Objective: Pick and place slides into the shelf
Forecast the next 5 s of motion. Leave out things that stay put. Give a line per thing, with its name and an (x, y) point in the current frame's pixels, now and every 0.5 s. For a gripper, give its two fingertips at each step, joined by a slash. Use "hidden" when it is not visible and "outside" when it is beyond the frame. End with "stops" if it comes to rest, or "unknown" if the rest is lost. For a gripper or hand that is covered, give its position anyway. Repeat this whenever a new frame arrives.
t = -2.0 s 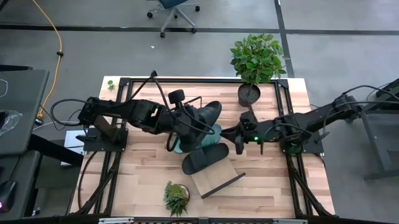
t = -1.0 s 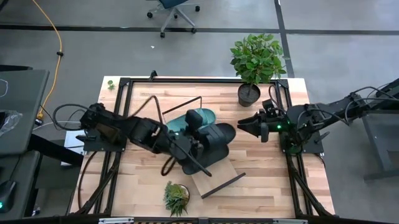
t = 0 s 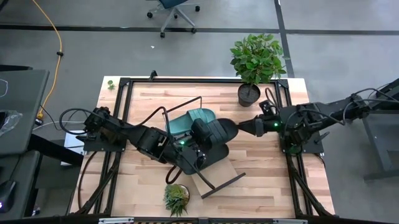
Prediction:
black slide sandal: (211, 138) (209, 136) (210, 134) (210, 131) (210, 130) (214, 130) (220, 131) (227, 133) (226, 133) stops
robot's left gripper: (211, 132)/(211, 132) (211, 130)/(211, 130) (210, 127)/(210, 127) (210, 124)/(210, 124) (210, 124)/(210, 124) (211, 124)/(210, 125) (210, 124)/(208, 130) (211, 129)/(210, 136) (217, 117)/(217, 123) stops
robot's right gripper: (236, 126)/(239, 124) (229, 129)/(232, 127) (229, 126)/(231, 124) (229, 123)/(230, 122) (229, 120)/(230, 120) (231, 116)/(231, 116) (242, 114)/(242, 114) (245, 121)/(245, 120) (242, 124)/(242, 123) (239, 121)/(239, 121) (233, 124)/(233, 124)

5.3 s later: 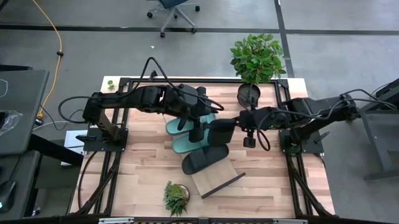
black slide sandal: (221, 133) (217, 132) (214, 133) (212, 133) (211, 133) (215, 129) (224, 123) (230, 103) (235, 86) stops
robot's left gripper: (217, 113)/(217, 126) (217, 113)/(217, 127) (215, 116)/(214, 128) (213, 118)/(213, 127) (213, 121)/(213, 122) (213, 118)/(213, 120) (223, 112)/(223, 113) (225, 90)/(225, 92) (221, 69)/(221, 71) (220, 71)/(220, 73) (220, 76)/(221, 78)
robot's right gripper: (231, 122)/(231, 122) (228, 122)/(228, 121) (224, 123)/(224, 122) (223, 123)/(223, 122) (223, 123)/(223, 122) (225, 123)/(226, 116) (254, 107)/(256, 100) (254, 116)/(255, 110) (262, 115)/(262, 109) (267, 119)/(265, 108) (265, 115)/(264, 102)

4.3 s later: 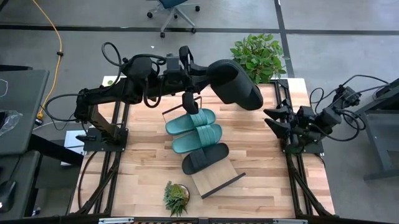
black slide sandal: (235, 85) (235, 87) (236, 90) (239, 92) (242, 95) (241, 96) (241, 97) (252, 94) (257, 100) (253, 114) (247, 129)
robot's left gripper: (220, 70)/(220, 72) (220, 72)/(221, 74) (221, 75)/(221, 77) (229, 82)/(229, 84) (228, 81)/(228, 83) (228, 82)/(228, 84) (228, 82)/(228, 85) (227, 83)/(229, 93) (218, 97)/(218, 106) (202, 102)/(201, 106) (199, 106)/(199, 110)
robot's right gripper: (265, 118)/(264, 110) (266, 117)/(264, 105) (259, 119)/(257, 107) (254, 116)/(254, 104) (254, 116)/(253, 107) (256, 115)/(255, 107) (256, 111)/(256, 109) (271, 102)/(271, 100) (276, 105)/(276, 104) (269, 128)/(269, 127) (269, 143)/(269, 142)

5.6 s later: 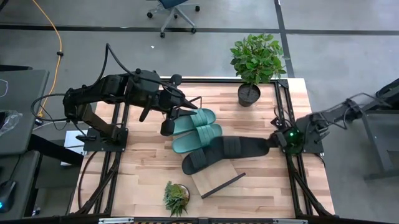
black slide sandal: (240, 147) (237, 151) (237, 154) (235, 160) (229, 165) (223, 169) (219, 173) (216, 175) stops
robot's right gripper: (258, 147)/(258, 146) (255, 146)/(254, 146) (254, 145)/(254, 145) (252, 151)/(252, 151) (247, 154)/(248, 154) (241, 160)/(241, 160) (235, 166)/(235, 166) (232, 167)/(232, 167) (230, 170)/(230, 170) stops

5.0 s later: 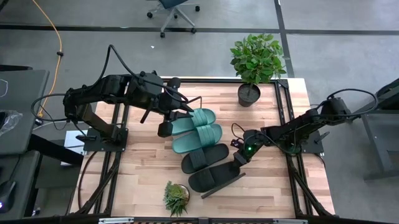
robot's left gripper: (193, 112)/(193, 116) (193, 112)/(193, 116) (193, 112)/(193, 116) (193, 112)/(193, 116) (193, 113)/(192, 116) (190, 115)/(189, 118) (188, 116)/(187, 119) (170, 98)/(170, 99) (131, 83)/(131, 83) (147, 106)/(147, 106) (151, 120)/(151, 120)
robot's right gripper: (230, 171)/(231, 170) (229, 169)/(231, 169) (230, 169)/(232, 168) (231, 168)/(234, 167) (241, 153)/(245, 151) (250, 136)/(251, 135) (270, 104)/(270, 102) (292, 84)/(292, 84) (292, 92)/(292, 92) (284, 103)/(284, 103) (284, 102)/(284, 102)

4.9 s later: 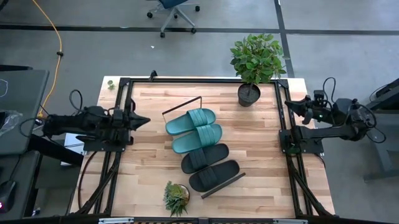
robot's left gripper: (151, 119)/(151, 119) (151, 119)/(151, 119) (156, 126)/(156, 126) (157, 131)/(157, 131) stops
robot's right gripper: (284, 102)/(284, 102) (284, 102)/(284, 102) (283, 104)/(283, 104) (283, 104)/(283, 104) (301, 95)/(301, 95) (285, 104)/(285, 104) (273, 112)/(273, 112) (268, 114)/(268, 114) (255, 123)/(255, 123) (251, 128)/(251, 128) (250, 128)/(250, 128)

